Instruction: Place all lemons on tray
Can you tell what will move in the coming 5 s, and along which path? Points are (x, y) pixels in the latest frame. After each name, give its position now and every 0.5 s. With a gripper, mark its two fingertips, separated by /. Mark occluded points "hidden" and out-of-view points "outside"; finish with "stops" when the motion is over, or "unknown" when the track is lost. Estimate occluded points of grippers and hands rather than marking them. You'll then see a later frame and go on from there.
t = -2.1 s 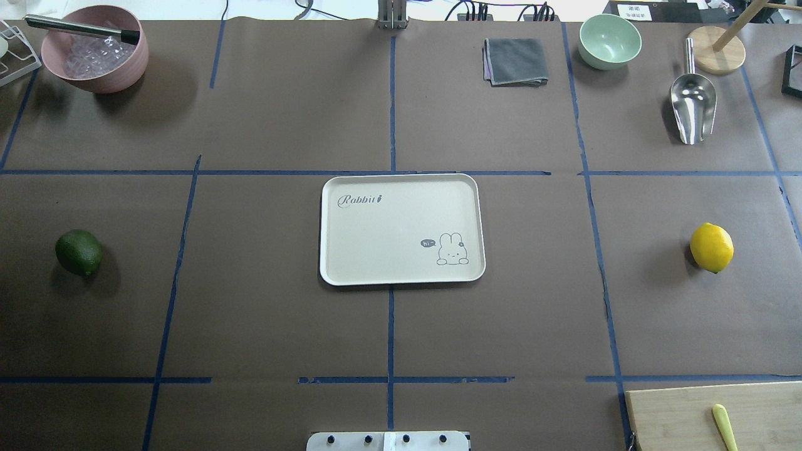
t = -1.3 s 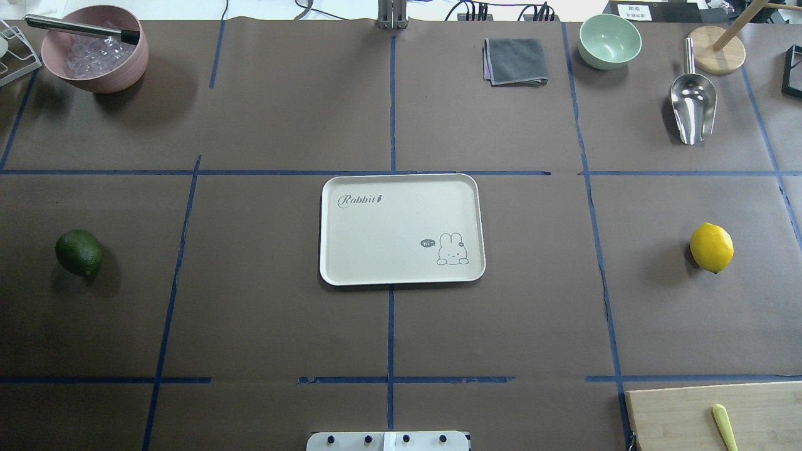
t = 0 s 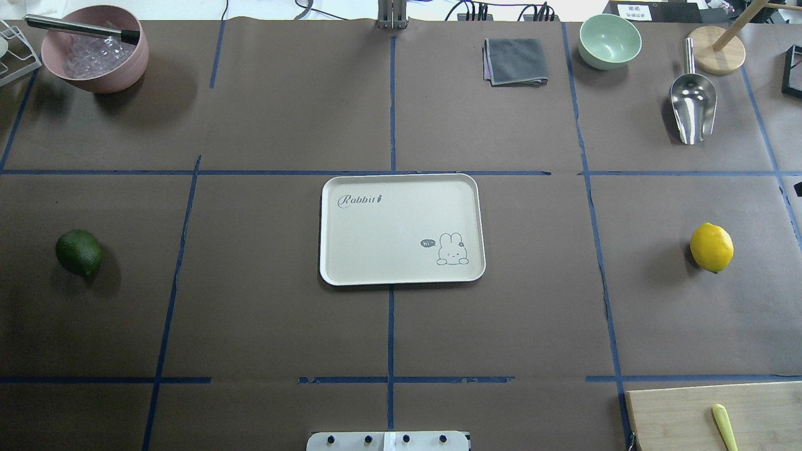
yellow lemon: (712, 247) (712, 247) (712, 247) (712, 247) (712, 247) (704, 243) (630, 234) (512, 234) (439, 235) (427, 233) (425, 233)
robot's right gripper: (801, 193)/outside (716, 205)/(760, 210) (699, 229)/(744, 233) (696, 243)/(741, 245) (693, 247)/(736, 249) (691, 246)/(723, 247) (619, 223)/(651, 229) (473, 224)/(503, 238) (418, 225)/(447, 241) stops

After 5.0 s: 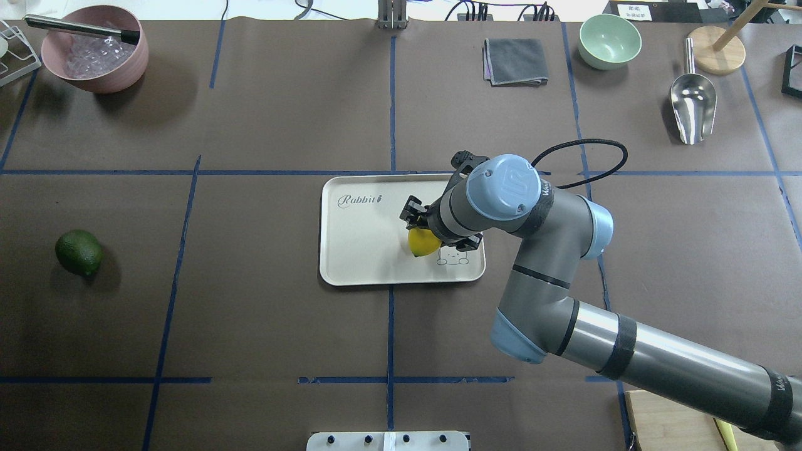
dark green avocado-like fruit: (79, 253) (79, 253) (79, 253) (79, 253) (79, 253) (79, 253) (79, 253) (79, 253) (79, 253) (84, 251) (97, 246)
robot's left gripper: outside outside outside outside outside (7, 241)/(57, 220) (27, 248)/(76, 225) (42, 255)/(89, 234) (56, 258)/(103, 238) (61, 263)/(107, 244) (85, 255)/(118, 242)
robot's right gripper: (414, 225)/(442, 241) (409, 221)/(448, 243) (453, 198)/(497, 223) (611, 182)/(660, 195) (742, 182)/(795, 181) (758, 184)/outside stops

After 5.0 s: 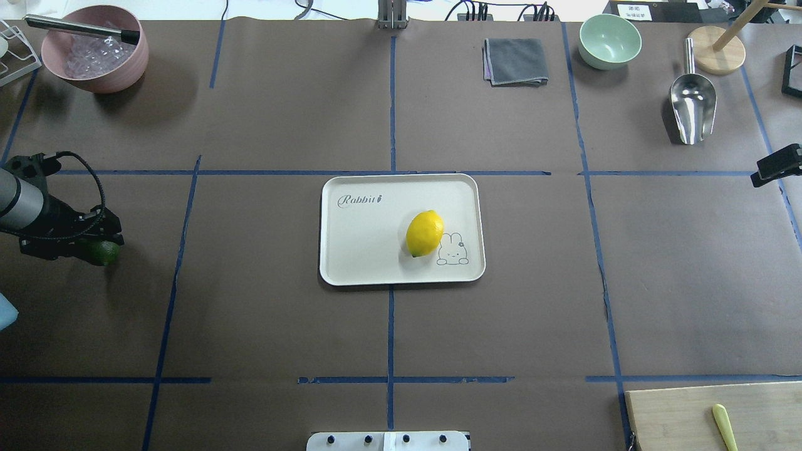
dark green avocado-like fruit: (98, 246) (230, 216) (290, 217) (341, 221) (375, 225) stops
robot's left gripper: (89, 254)/(122, 240) (220, 223)/(250, 206) (337, 217)/(366, 201) (354, 226)/(383, 211) (363, 233)/(392, 220) (358, 235)/(395, 218) (334, 214)/(375, 192) (178, 176)/(220, 161) outside/(17, 161) outside outside
robot's right gripper: (761, 183)/outside (760, 183)/outside (759, 183)/outside (760, 185)/outside (760, 186)/outside (761, 186)/outside (764, 182)/outside (801, 166)/outside outside outside outside

